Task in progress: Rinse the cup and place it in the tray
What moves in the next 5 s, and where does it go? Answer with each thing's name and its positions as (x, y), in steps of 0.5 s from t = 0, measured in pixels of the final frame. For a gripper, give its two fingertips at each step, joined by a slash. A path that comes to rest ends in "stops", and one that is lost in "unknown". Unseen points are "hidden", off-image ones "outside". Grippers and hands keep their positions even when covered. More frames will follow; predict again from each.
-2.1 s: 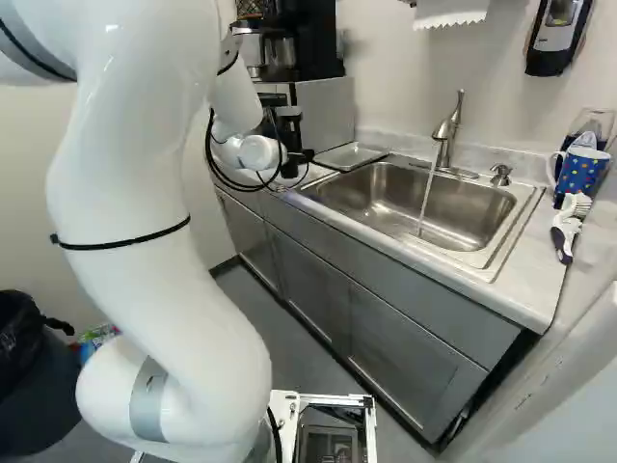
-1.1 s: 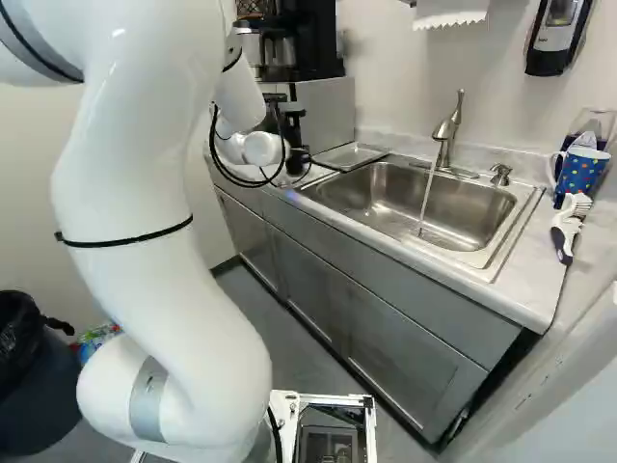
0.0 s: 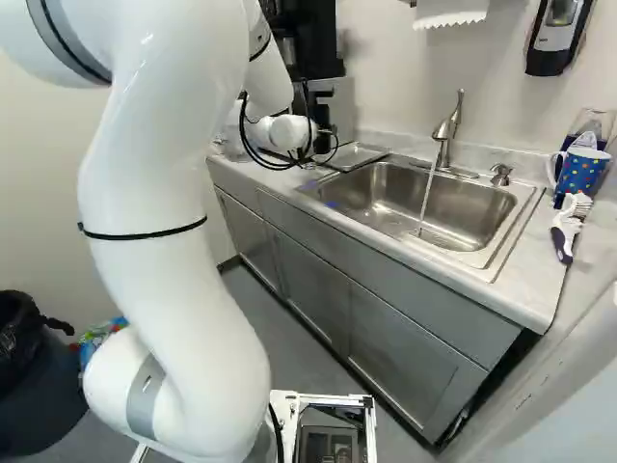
black plastic cup: (321, 130) (334, 129) (348, 129) (362, 130) (377, 132) (389, 142) (396, 157) (405, 172) (415, 180) (421, 182) (423, 182)
black robot gripper: (311, 125)/(335, 128) (325, 125)/(348, 129) (338, 126)/(362, 129) (352, 127)/(377, 131) (366, 129)/(392, 134) (378, 138)/(405, 144) (384, 153)/(412, 160) (392, 168)/(421, 175) (402, 176)/(431, 184) (408, 178)/(439, 186) (410, 178)/(441, 186)

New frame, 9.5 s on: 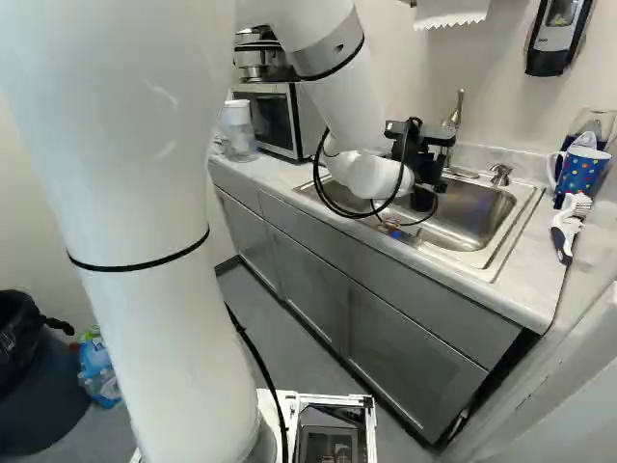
black plastic cup: (424, 182) (423, 182) (416, 180) (401, 174) (391, 164) (388, 151) (385, 137) (383, 127) (382, 123) stops
black robot gripper: (412, 178)/(443, 186) (410, 178)/(441, 186) (404, 176)/(434, 184) (388, 170)/(418, 177) (378, 161)/(407, 168) (375, 147)/(404, 154) (372, 134)/(401, 140) (370, 124)/(399, 129) (369, 120)/(399, 124) (370, 116)/(398, 124) (372, 112)/(397, 128)

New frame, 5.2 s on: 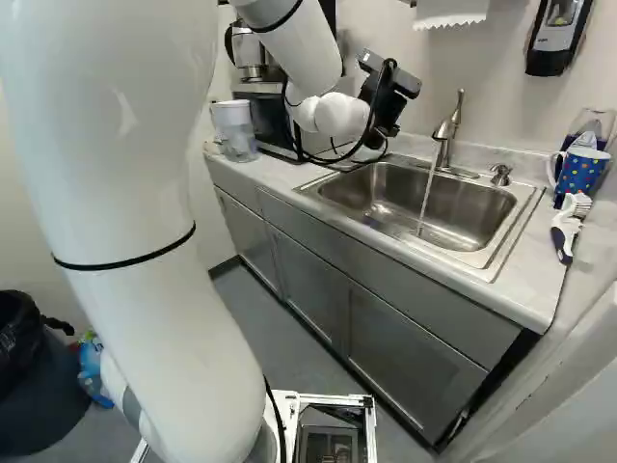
black robot gripper: (372, 111)/(396, 130) (375, 108)/(392, 132) (377, 104)/(388, 134) (381, 103)/(382, 135) (383, 101)/(377, 134) (384, 101)/(375, 133) (385, 101)/(374, 133) (386, 101)/(373, 132) (386, 101)/(372, 132) (385, 101)/(373, 133) (383, 102)/(378, 134)

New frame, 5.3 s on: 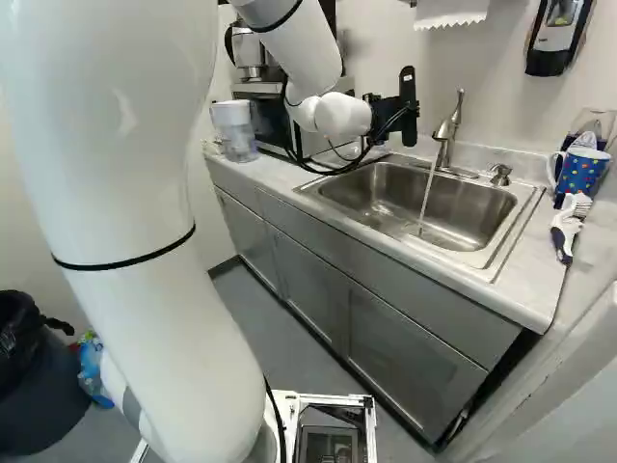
black plastic cup: (382, 118) (382, 119) (383, 120) (383, 122) (383, 121) (383, 121) (379, 120) (367, 118) (358, 120) (352, 129) (349, 137)
black robot gripper: (381, 102)/(382, 135) (378, 103)/(387, 135) (374, 107)/(391, 133) (372, 111)/(396, 130) (371, 113)/(397, 127) (371, 115)/(398, 124) (366, 118)/(395, 122) (356, 116)/(383, 120) (347, 118)/(372, 122) (341, 126)/(366, 130) (339, 133)/(364, 137)

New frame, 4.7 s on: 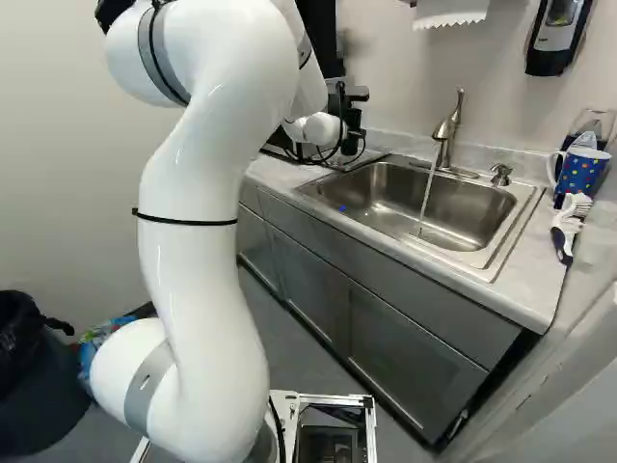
black robot gripper: (339, 129)/(363, 133) (338, 136)/(364, 140) (332, 137)/(371, 144) (332, 131)/(372, 138) (332, 122)/(373, 127) (334, 112)/(377, 117) (341, 102)/(384, 106) (349, 93)/(394, 96) (359, 85)/(406, 89) (370, 80)/(418, 87) (380, 71)/(429, 80)

